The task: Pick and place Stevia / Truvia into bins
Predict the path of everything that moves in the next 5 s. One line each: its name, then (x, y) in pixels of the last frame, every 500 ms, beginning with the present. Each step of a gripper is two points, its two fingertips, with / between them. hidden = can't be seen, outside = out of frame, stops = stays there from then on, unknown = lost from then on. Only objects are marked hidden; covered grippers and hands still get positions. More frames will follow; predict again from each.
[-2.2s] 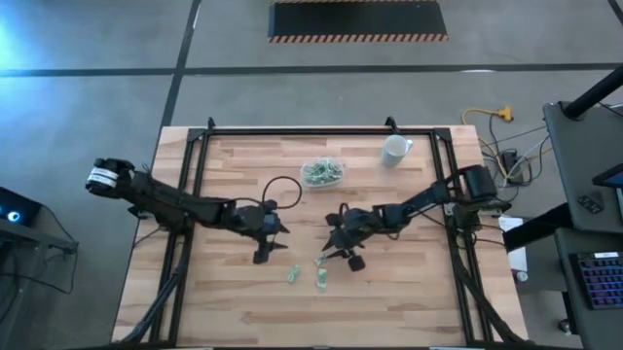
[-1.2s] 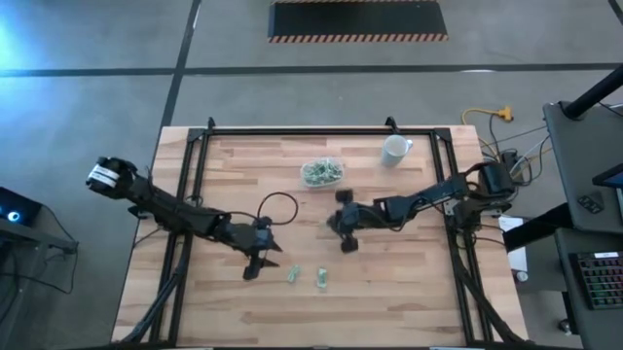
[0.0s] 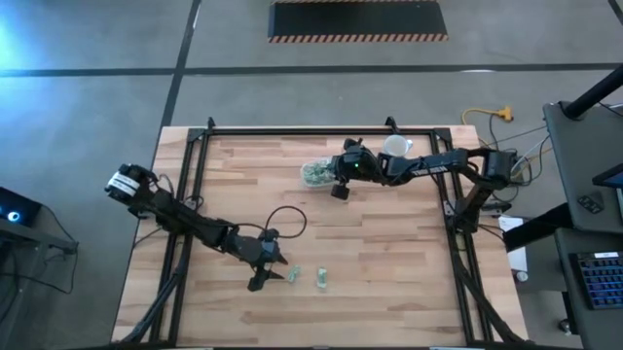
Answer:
green sweetener packet: (293, 274) (294, 274) (297, 275) (298, 268) (305, 239) (317, 190) (319, 173) stops
green sweetener packet: (321, 278) (321, 278) (321, 278) (321, 278) (321, 278) (321, 278) (321, 278) (321, 278) (321, 278) (322, 279) (319, 256)
robot's left gripper: (287, 265)/(284, 278) (291, 267)/(287, 280) (300, 271)/(296, 283) (298, 267)/(297, 273) (306, 242)/(306, 244) (318, 182)/(318, 184) (318, 167)/(319, 172) (314, 181)/(314, 193) (291, 213)/(289, 226) (278, 220)/(277, 233) (278, 220)/(278, 233)
robot's right gripper: (327, 168)/(328, 167) (326, 182)/(327, 173) (340, 201)/(339, 194) (349, 221)/(349, 214) (355, 251)/(353, 243) (352, 253)/(350, 246) (352, 252)/(350, 246) (341, 261)/(338, 254) (324, 277)/(320, 270) (325, 278)/(321, 271) (321, 266)/(321, 265)

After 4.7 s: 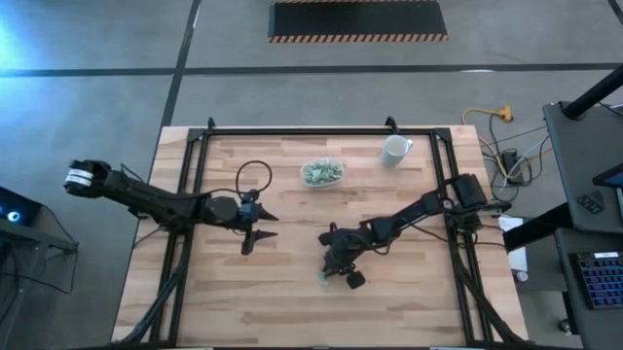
green sweetener packet: (323, 278) (315, 236) (320, 172) stops
robot's left gripper: (278, 220)/(277, 233) (278, 220)/(277, 233) (278, 219)/(278, 232) (284, 221)/(284, 233) (288, 218)/(288, 231) (295, 195)/(296, 208) (268, 192)/(268, 205) (259, 198)/(258, 211) (254, 206)/(252, 220) (247, 211)/(244, 225) (247, 210)/(244, 224)
robot's right gripper: (326, 276)/(324, 272) (315, 235)/(315, 234) (321, 171)/(321, 170) (320, 172)/(322, 168) (319, 166)/(322, 157) (346, 196)/(344, 186) (385, 198)/(384, 187) (394, 203)/(393, 193) (399, 217)/(396, 208) (403, 228)/(399, 220) (397, 227)/(395, 218)

